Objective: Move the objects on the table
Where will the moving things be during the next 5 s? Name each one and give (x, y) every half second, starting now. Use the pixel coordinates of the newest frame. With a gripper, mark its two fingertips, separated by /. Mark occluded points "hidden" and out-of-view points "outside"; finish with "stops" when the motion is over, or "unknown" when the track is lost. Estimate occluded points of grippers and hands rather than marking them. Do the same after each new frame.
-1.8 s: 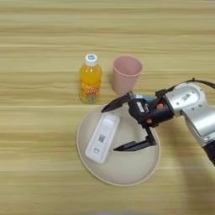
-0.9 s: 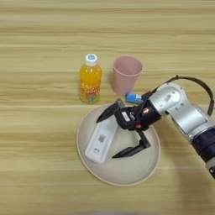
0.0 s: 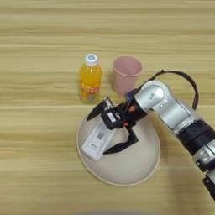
white plastic case: (102, 135) (106, 137) (110, 139) (112, 135) (114, 132) (138, 118) (163, 105) (187, 92) (181, 97) stops
black robot gripper: (87, 121)/(103, 153) (94, 129)/(109, 154) (100, 133)/(112, 153) (102, 129)/(113, 149) (103, 124)/(114, 145) (130, 110)/(134, 129) (157, 96)/(155, 112) (184, 82)/(176, 95) (178, 88)/(170, 101) (178, 84)/(168, 101) (171, 67)/(156, 88)

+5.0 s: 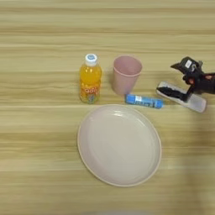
orange juice bottle: (90, 80) (90, 80) (90, 80) (90, 80) (90, 80) (90, 80) (88, 81) (86, 82) (86, 73) (110, 42) (155, 16)
black robot gripper: (171, 67)/(156, 88) (161, 47)/(146, 71) (149, 32)/(133, 58) (126, 40)/(111, 67) (110, 47)/(94, 73) (95, 54)/(78, 79) (91, 61)/(73, 88) (91, 64)/(74, 85) (93, 54)/(74, 73) (121, 21)/(98, 39) (168, 1)/(143, 10)

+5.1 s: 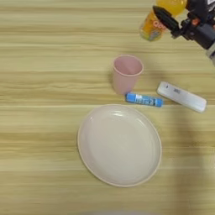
orange juice bottle: (165, 13) (184, 39) (188, 62) (191, 62) stops
black robot gripper: (178, 0)/(153, 6) (196, 23)/(173, 34) (199, 46)/(177, 56) (202, 45)/(180, 56) (208, 30)/(181, 44) (209, 21)/(180, 35) (192, 10)/(162, 25) (175, 0)/(143, 15) (134, 29)/(117, 64) (108, 77)/(105, 114) (94, 113)/(100, 151)

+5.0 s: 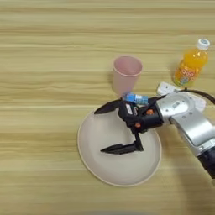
round beige plate: (120, 145) (118, 144) (117, 142) (101, 140) (87, 137) (76, 134) (73, 133) stops
black robot gripper: (94, 113)/(100, 151) (90, 122)/(98, 159) (85, 131)/(96, 167) (71, 124)/(76, 159) (58, 118)/(59, 152) (49, 116)/(46, 149) (44, 109)/(39, 142) (47, 88)/(41, 124) (71, 67)/(61, 100) (107, 45)/(91, 71) (133, 38)/(113, 58)

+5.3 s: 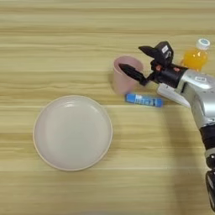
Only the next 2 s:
black robot gripper: (138, 48)/(119, 64) (137, 49)/(118, 65) (135, 49)/(116, 65) (133, 49)/(114, 65) (134, 58)/(114, 75)

